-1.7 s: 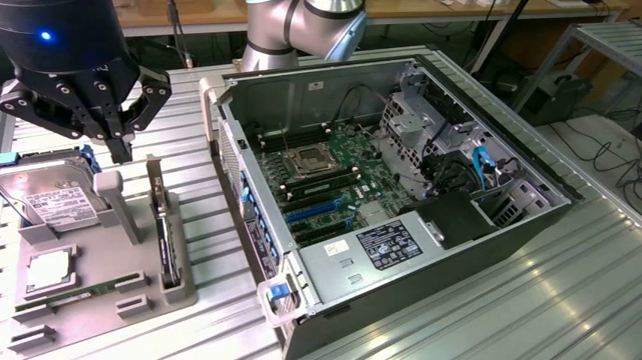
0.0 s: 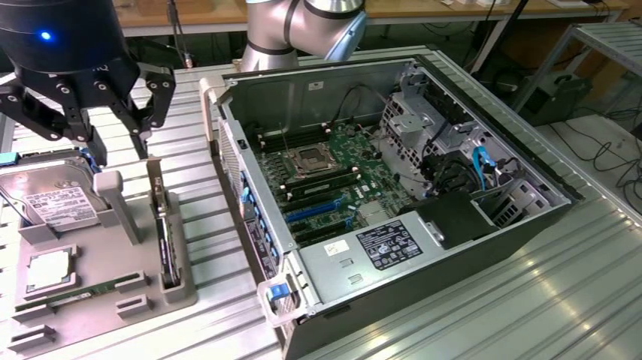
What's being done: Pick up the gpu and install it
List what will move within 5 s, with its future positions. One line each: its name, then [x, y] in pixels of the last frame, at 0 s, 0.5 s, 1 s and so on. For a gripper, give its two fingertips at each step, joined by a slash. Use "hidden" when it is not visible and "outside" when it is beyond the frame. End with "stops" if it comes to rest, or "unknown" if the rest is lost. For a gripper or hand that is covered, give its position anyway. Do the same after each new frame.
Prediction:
gripper: [139, 157]/[113, 161] [148, 154]/[102, 161] [153, 152]/[95, 163] [154, 154]/[96, 164] [154, 155]/[97, 166] [155, 157]/[98, 168] [155, 158]/[98, 169] [155, 159]/[99, 170] stops

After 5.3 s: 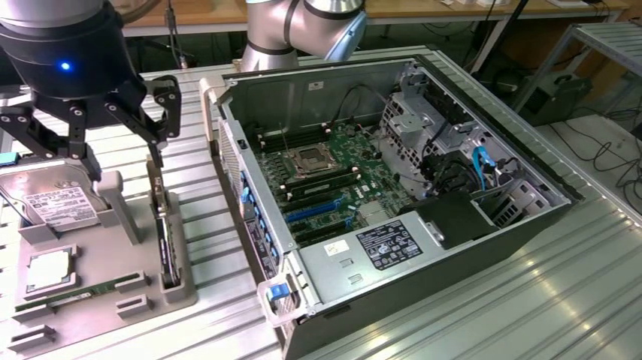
gripper: [157, 165]/[102, 176] [158, 166]/[103, 177] [158, 168]/[103, 179] [159, 169]/[104, 181] [159, 171]/[105, 182] [160, 174]/[107, 185] [161, 177]/[108, 188] [162, 179]/[109, 190] stops

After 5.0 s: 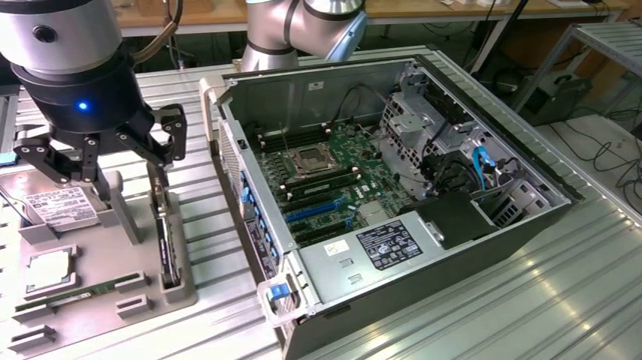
gripper: [163, 184]/[111, 195] [164, 185]/[112, 197] [167, 195]/[117, 207] [170, 206]/[123, 217] [174, 220]/[129, 231] [176, 225]/[131, 236] stops

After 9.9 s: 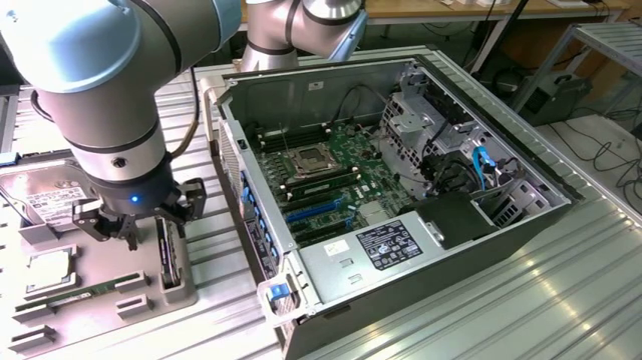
gripper: [180, 233]/[137, 244] [181, 235]/[139, 245] [182, 237]/[141, 247] [176, 241]/[150, 248] [177, 243]/[150, 249] [178, 242]/[152, 249] [178, 243]/[152, 249] [172, 244]/[158, 248] stops

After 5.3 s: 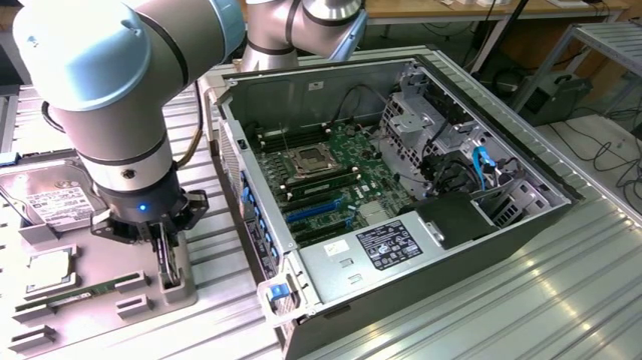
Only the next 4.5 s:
graphics card: [164, 230] [161, 227] [160, 224] [158, 222] [156, 219] [154, 216] [152, 212] [150, 209] [149, 205] [147, 203]
gripper: [171, 243]/[158, 246] [170, 240]/[157, 244] [169, 238]/[156, 241] [168, 235]/[154, 238] [167, 232]/[153, 236] [166, 229]/[152, 233] [165, 227]/[151, 230] [164, 224]/[149, 227] [163, 220]/[148, 224] [162, 217]/[146, 220]

